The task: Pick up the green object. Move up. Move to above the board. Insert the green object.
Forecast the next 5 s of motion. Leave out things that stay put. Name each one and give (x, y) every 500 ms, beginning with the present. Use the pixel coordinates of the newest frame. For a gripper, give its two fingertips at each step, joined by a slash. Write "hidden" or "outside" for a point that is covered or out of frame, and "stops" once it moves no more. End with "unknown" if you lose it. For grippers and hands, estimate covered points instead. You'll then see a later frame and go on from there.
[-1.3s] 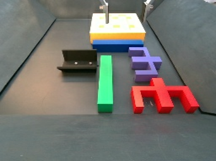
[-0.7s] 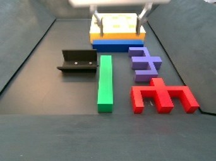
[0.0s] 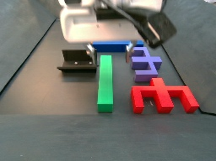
green rectangular bar: (106, 82) (106, 82) (107, 82) (108, 81) (107, 80) (107, 81) (107, 74) (108, 42) (110, 8) hidden hidden
gripper: (95, 62)/(125, 61) (90, 77)/(118, 76) (94, 80)/(121, 80) (102, 80)/(114, 79) (100, 78)/(112, 78) (101, 79)/(113, 79) (100, 73)/(113, 73) (100, 38)/(116, 37) outside outside outside

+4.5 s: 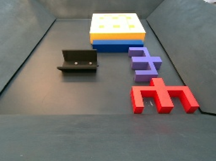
green rectangular bar: hidden hidden hidden hidden hidden hidden hidden (124, 12) (124, 14) (124, 17) (125, 19)
gripper: outside outside outside outside outside outside outside (117, 8)/(126, 8) (118, 15)/(126, 15) (119, 18)/(127, 17) (120, 18)/(128, 18)

